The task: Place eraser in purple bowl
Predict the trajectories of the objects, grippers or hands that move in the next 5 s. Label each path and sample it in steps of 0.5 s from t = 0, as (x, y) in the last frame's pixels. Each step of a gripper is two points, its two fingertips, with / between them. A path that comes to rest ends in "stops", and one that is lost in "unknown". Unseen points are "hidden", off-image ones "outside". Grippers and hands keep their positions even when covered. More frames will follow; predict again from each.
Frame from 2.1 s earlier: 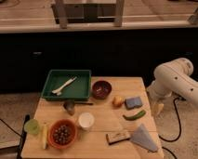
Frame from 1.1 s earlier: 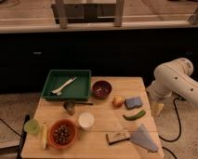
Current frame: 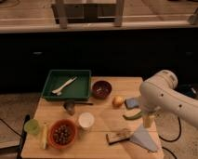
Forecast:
robot's right gripper: (147, 128)/(138, 103) (143, 131)/(133, 107) (140, 135)/(130, 110) (137, 138)/(126, 114) (133, 143)/(121, 118) (131, 146)/(120, 122) (128, 149)/(118, 124) (127, 151)/(118, 126) (126, 152)/(119, 127) stops

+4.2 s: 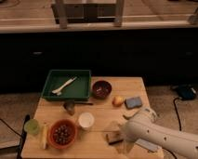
wooden eraser with black felt: (118, 137) (118, 137) (118, 137) (118, 137) (118, 138) (118, 139) (118, 138) (119, 136) (119, 132) (119, 127) (120, 122)
robot's right gripper: (125, 152)/(119, 127) (125, 152)/(119, 127) (124, 152)/(119, 127) (123, 152)/(119, 128) (122, 148)/(119, 132) (122, 149)/(120, 133) (123, 139)/(122, 137) (123, 133)/(122, 131) (123, 128)/(122, 126) (122, 123)/(122, 121) (122, 118)/(122, 116)

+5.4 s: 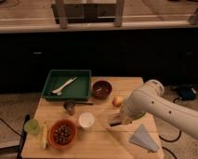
wooden eraser with black felt: (120, 119) (119, 115) (118, 111) (117, 107) (115, 103) (114, 100) (110, 96) (109, 92) (108, 88) (107, 86) (106, 84)
robot's right gripper: (122, 115)/(122, 113) (122, 110)/(122, 108) (120, 106)/(120, 105) (119, 102)/(119, 101) (118, 99)/(117, 98) (116, 96)/(115, 94) (114, 93)/(113, 92) (112, 88)/(111, 87) (110, 84)/(109, 83) (109, 82)/(108, 81) (107, 81)/(106, 79)

